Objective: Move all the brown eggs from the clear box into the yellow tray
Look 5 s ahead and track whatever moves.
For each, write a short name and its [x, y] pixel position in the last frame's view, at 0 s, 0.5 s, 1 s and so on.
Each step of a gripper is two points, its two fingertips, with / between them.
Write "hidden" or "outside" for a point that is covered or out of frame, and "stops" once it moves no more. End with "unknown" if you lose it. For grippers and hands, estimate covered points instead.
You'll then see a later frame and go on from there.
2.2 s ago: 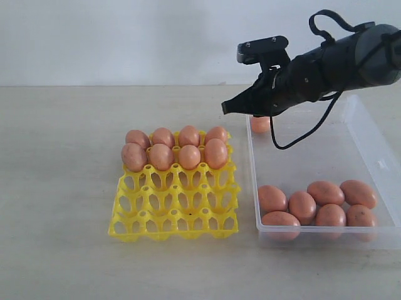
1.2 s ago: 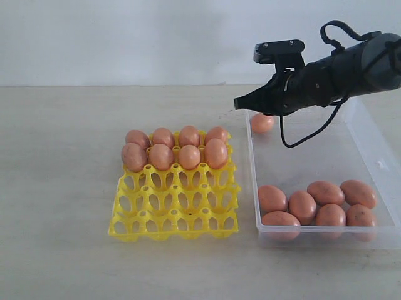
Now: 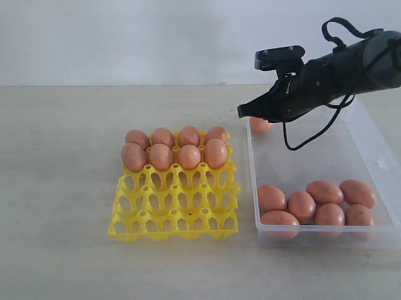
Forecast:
brown egg: [261, 123] [261, 123] [317, 165] [328, 176] [328, 176] [328, 176] [329, 177] [328, 169] [327, 161] stops
robot's right gripper: [266, 116]/[266, 116] [254, 108]/[255, 108] [259, 126]/[260, 126] [311, 119]/[311, 119] [348, 173]/[361, 137] [340, 156]/[354, 126] [314, 178]/[330, 153] [327, 178]/[348, 160] [326, 167]/[339, 157] [317, 168]/[341, 149] [307, 170]/[332, 153]

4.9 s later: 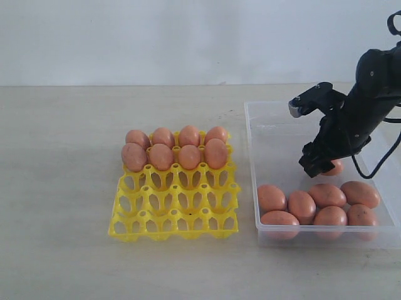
brown egg: [328, 165] [325, 159] [323, 153] [306, 114] [232, 51] [117, 90] [113, 108] [110, 122] hidden hidden [99, 91]
robot's right gripper: [309, 172]/[333, 155] [311, 167]/[328, 156] [305, 162]/[323, 153] [288, 110]/[309, 104] [218, 37]/[233, 35] [103, 91]/[119, 72] [105, 131]/[123, 114] [113, 132]/[127, 112] [197, 80]/[213, 62] outside [84, 72]/[105, 68]

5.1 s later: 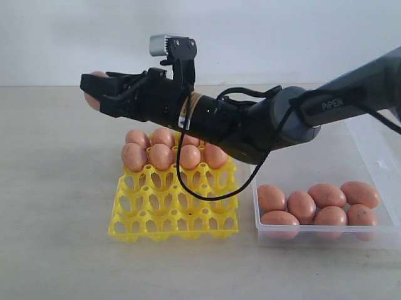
brown egg: [99, 91] [108, 128] [117, 153] [129, 162] [130, 169] [129, 174] [129, 179] [131, 183] stops
robot's right gripper: [84, 81]/[104, 78] [86, 121]/[105, 112] [109, 153]/[126, 143] [117, 163]/[133, 152] [114, 172]/[130, 159] [113, 177]/[129, 163] [113, 183]/[128, 167] [110, 184]/[126, 166] [99, 114]/[114, 102] [322, 87]/[323, 87] [311, 177]/[318, 168]

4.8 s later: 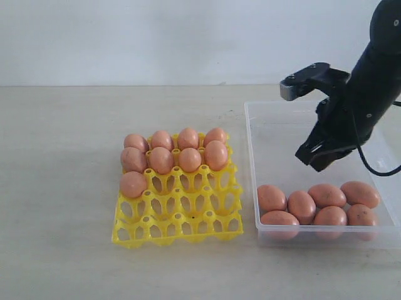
brown egg: [326, 196] [326, 196] [328, 199] [327, 195] [322, 178] [295, 86] [248, 38] [196, 54] [240, 36] hidden hidden
brown egg: [360, 195] [360, 195] [361, 193] [359, 192] [352, 191] [322, 185] [291, 179] [270, 176] stops
robot's right gripper: [315, 164]/[316, 164] [320, 182]/[340, 160] [318, 210]/[336, 188] [318, 222]/[334, 201] [316, 216]/[329, 201] [277, 98]/[296, 86] [250, 10]/[273, 12] [186, 76]/[197, 55] [227, 57]/[247, 42] [263, 13]/[288, 13] outside

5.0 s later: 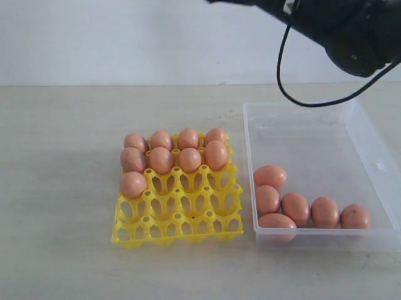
brown egg: [133, 184] [133, 184] [133, 184] [133, 183] [135, 180] [136, 178] [138, 175] stops
brown egg: hidden [162, 66] [119, 134] [139, 155] [157, 165] [161, 166] [167, 170] stops
yellow egg tray: [177, 191] [177, 191] [177, 191] [178, 189] [181, 186] [182, 184] stops
robot's right gripper: outside [153, 80]/[165, 78] [98, 150]/[109, 136] [126, 161]/[140, 148] [145, 178]/[160, 166] [147, 178]/[163, 166] [145, 180]/[165, 164] [141, 164]/[162, 148] [139, 139]/[162, 124] [242, 67]/[242, 67] [322, 140]/[322, 140]

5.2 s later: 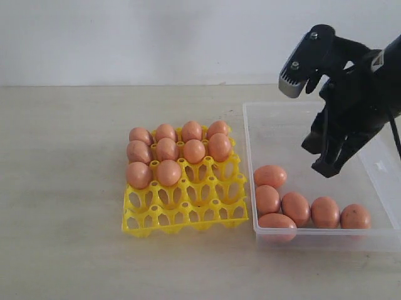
brown egg: [270, 176] [270, 176] [270, 176] [270, 176] [270, 175] [269, 174] [268, 170] [269, 157] [277, 136] [250, 72] [232, 34]
robot's right gripper: [306, 147]/[315, 129] [274, 153]/[279, 137] [300, 189]/[298, 159] [284, 182]/[280, 150] [280, 189]/[275, 158] [277, 191]/[272, 161] [276, 187]/[272, 166] [268, 171]/[274, 151] [277, 153]/[290, 139] [239, 77]/[255, 75] [211, 58]/[221, 53]

